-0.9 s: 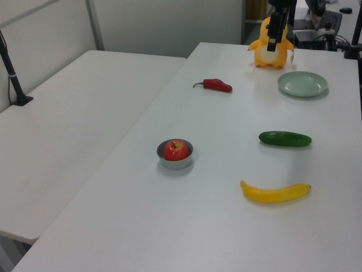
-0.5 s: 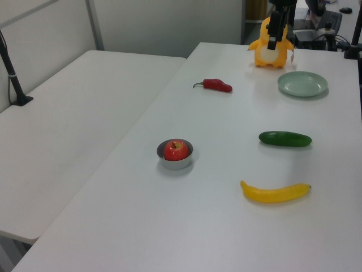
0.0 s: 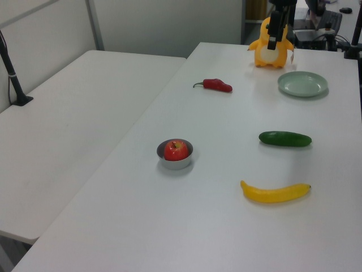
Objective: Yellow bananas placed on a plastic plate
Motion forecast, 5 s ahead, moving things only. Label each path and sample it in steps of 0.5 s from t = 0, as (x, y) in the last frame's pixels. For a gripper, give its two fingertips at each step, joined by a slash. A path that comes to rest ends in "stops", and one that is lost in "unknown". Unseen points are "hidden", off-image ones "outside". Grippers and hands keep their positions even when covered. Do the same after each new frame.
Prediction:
yellow banana: (275, 194) (275, 194) (275, 194) (275, 194) (275, 194) (275, 194) (275, 194) (275, 194) (277, 192) (270, 175) (261, 118)
gripper: (277, 42)/(271, 50) (274, 44)/(277, 53) (284, 56)/(290, 64) (291, 72)/(298, 81) (300, 99)/(311, 109) (294, 133)/(305, 147) (283, 167)/(293, 184) (280, 182)/(288, 200) (281, 193)/(284, 199) (274, 181)/(276, 187) (259, 119)/(259, 123)

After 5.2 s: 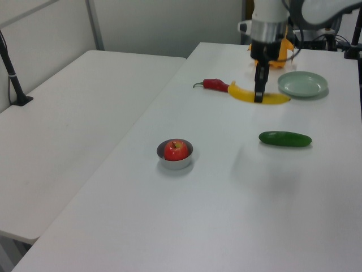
yellow banana: (258, 96) (268, 59) (281, 44) (293, 56) (296, 74) (298, 82) (300, 84) stops
gripper: (258, 100)/(258, 104) (268, 58)/(268, 61) (282, 45)/(282, 48) (295, 57)/(295, 60) (298, 75)/(298, 78) (299, 82)/(299, 85) (301, 77)/(302, 84) (310, 51)/(310, 58) (314, 22)/(310, 25) (305, 9)/(296, 12) (293, 19)/(286, 23)

